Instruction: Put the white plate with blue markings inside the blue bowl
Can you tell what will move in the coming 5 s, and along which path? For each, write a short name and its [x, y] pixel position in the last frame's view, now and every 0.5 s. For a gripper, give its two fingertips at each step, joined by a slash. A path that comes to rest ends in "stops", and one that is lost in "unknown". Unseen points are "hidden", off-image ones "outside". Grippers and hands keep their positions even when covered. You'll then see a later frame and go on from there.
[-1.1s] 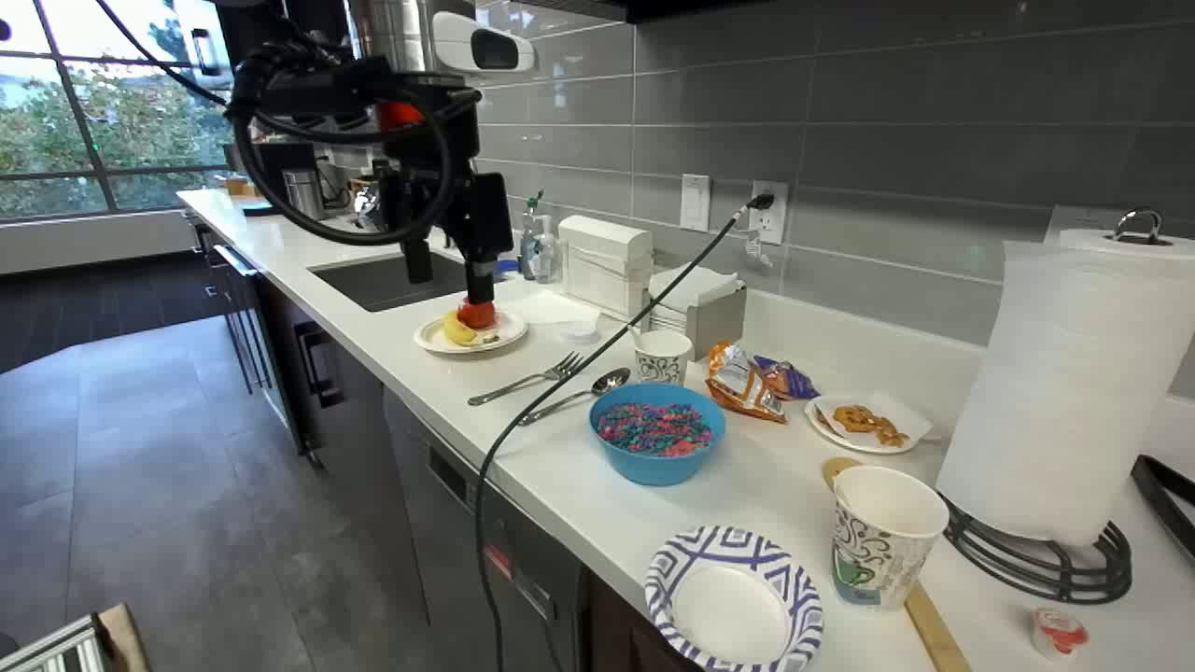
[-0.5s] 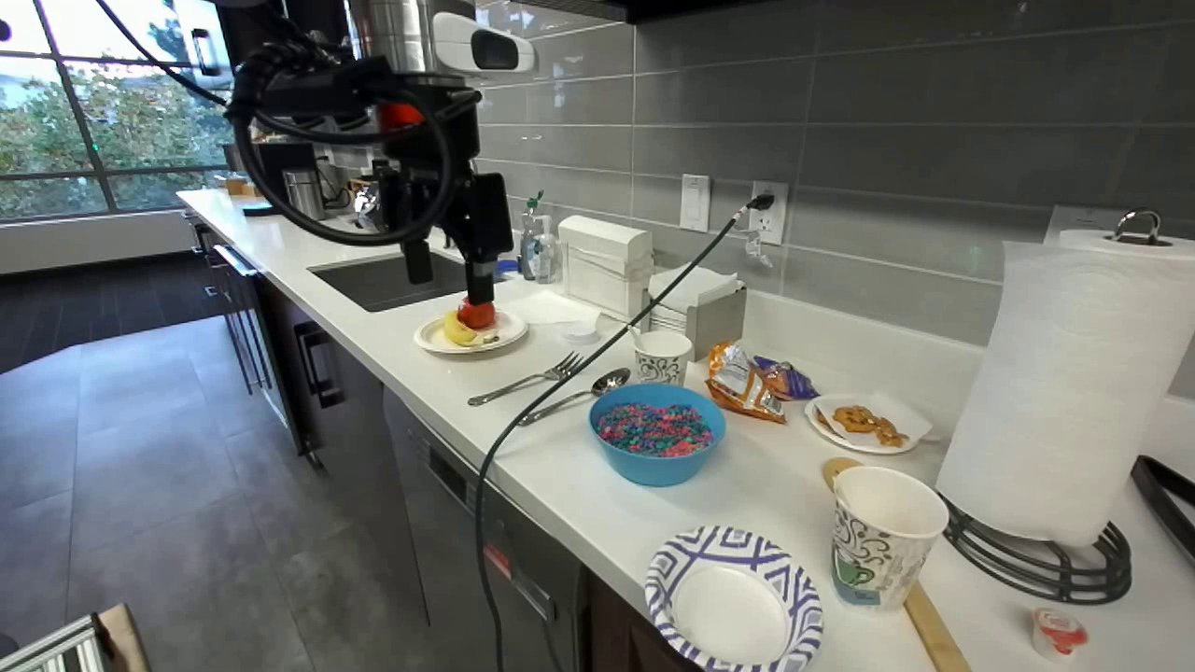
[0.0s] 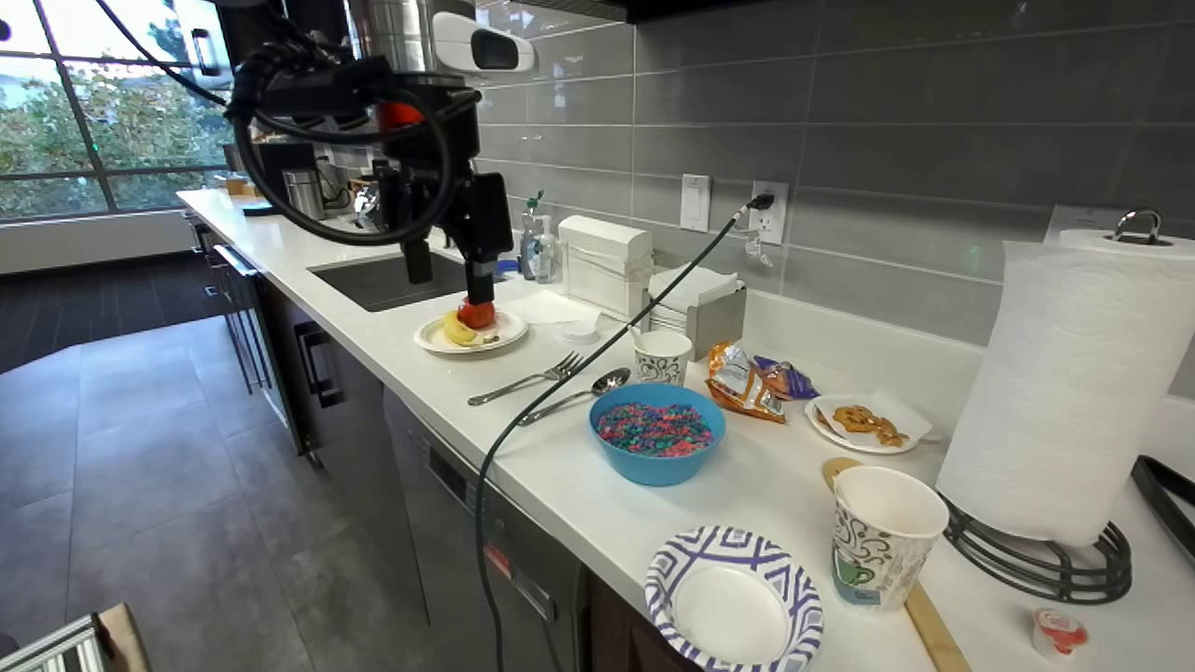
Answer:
white plate with blue markings: [732, 601] [732, 601] [732, 601] [732, 601] [732, 601] [732, 601] [732, 601] [733, 599] [741, 591] [749, 583] [748, 541]
gripper: [482, 302]/[424, 283] [501, 307]/[444, 285] [573, 385]/[518, 344] [601, 527]/[566, 447] [638, 638]/[620, 530] [660, 642]/[650, 532] outside/[696, 571] outside/[729, 594] outside/[750, 620] [733, 670]/[748, 629] [740, 602]/[741, 596]

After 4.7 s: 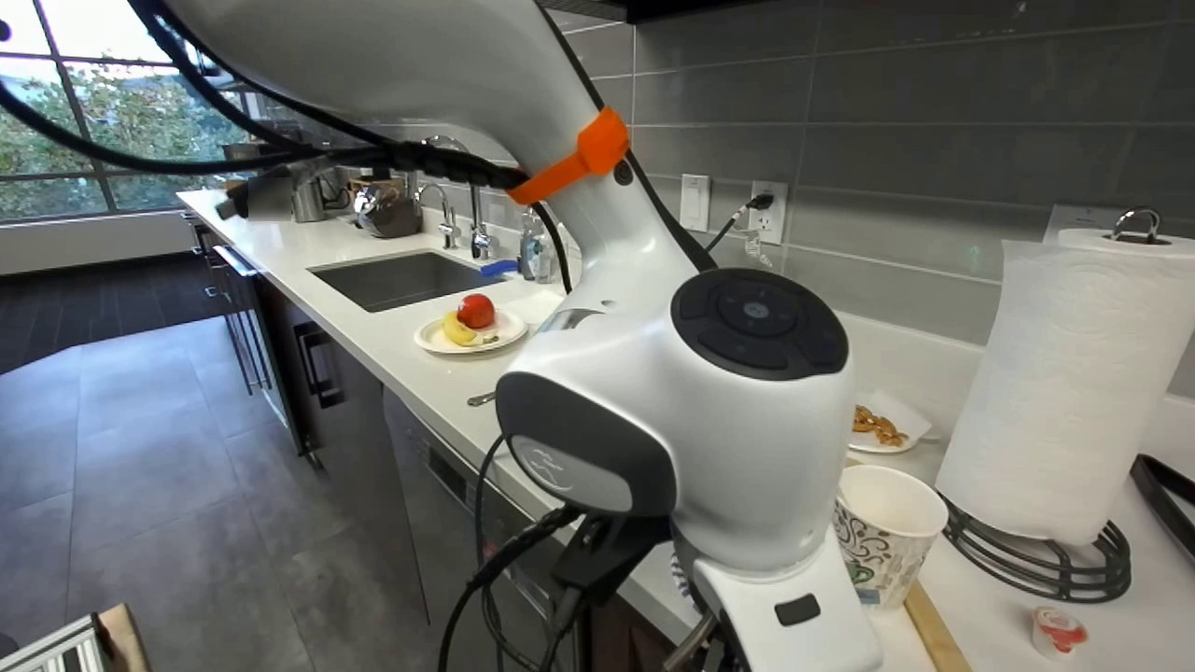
white plate with blue markings: [752, 579] [745, 509] [714, 451] [690, 405] [674, 363] [662, 339] [661, 365] [662, 377] [665, 395] [668, 413] [667, 418]
gripper: [732, 657]/[739, 635] [734, 573]/[735, 568] [695, 521]/[696, 516] [706, 430]/[705, 424] [670, 346]/[669, 341] [663, 377]/[663, 373] [656, 400]/[657, 396] [659, 417]/[659, 413] [661, 442]/[662, 433] [662, 434]/[664, 388] [639, 412]/[638, 347]

